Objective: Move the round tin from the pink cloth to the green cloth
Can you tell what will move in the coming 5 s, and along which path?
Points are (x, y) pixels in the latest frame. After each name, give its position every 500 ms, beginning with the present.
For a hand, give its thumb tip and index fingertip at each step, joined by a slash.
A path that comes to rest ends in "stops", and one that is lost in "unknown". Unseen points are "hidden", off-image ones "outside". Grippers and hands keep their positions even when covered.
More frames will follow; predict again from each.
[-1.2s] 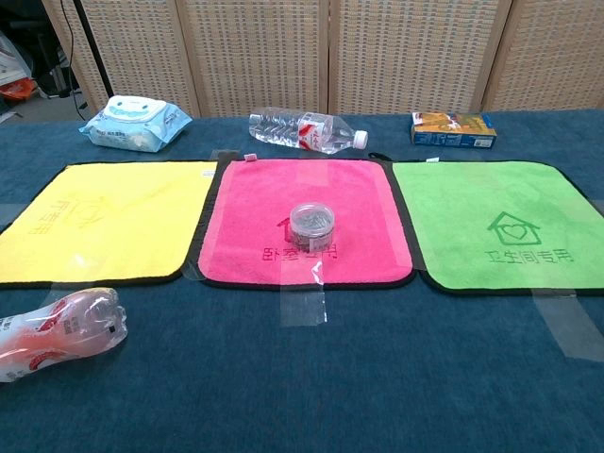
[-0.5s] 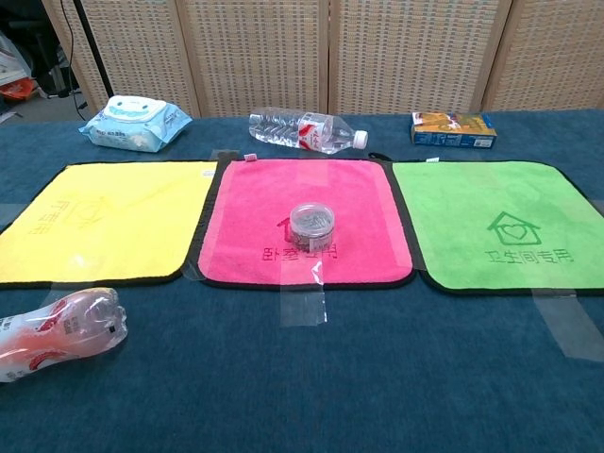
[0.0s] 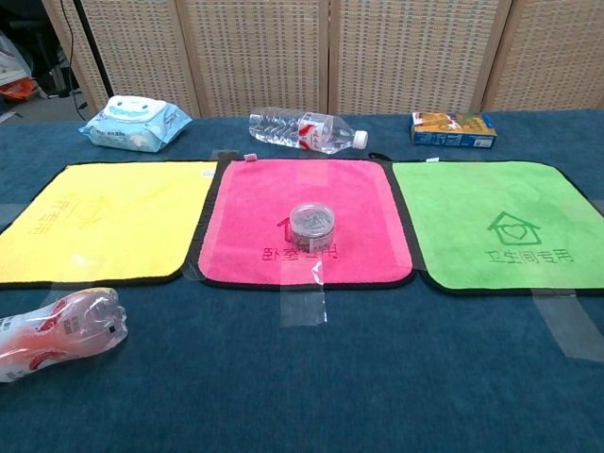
right robot hand: outside (602, 264)/(537, 174) (547, 275)/(447, 190) (471, 238)/(390, 203) (437, 250)/(365, 233) (398, 248)/(332, 237) (363, 241)/(300, 231) (332, 241)/(273, 236) (303, 242)/(243, 243) (294, 236)/(246, 233) (312, 232)/(277, 224)
left robot hand: outside outside outside outside outside outside outside (0, 226)/(3, 151) (0, 230)/(5, 155) (0, 241)/(12, 165) (0, 251)/(23, 176)

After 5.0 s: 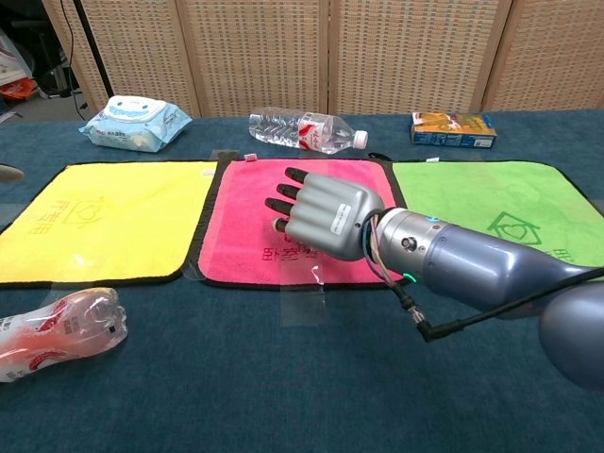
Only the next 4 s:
round clear plastic tin: (305, 227) (325, 221) (347, 213) (375, 204) (407, 199) (444, 194) (470, 192) stops
right robot hand: (312, 232)/(277, 224) (333, 224)/(299, 214) (355, 216)/(322, 205) (383, 207)/(351, 195) (414, 202)/(383, 190) (452, 197)/(421, 183) (474, 194)/(442, 175) (441, 187)/(400, 156) (497, 181)/(449, 132)

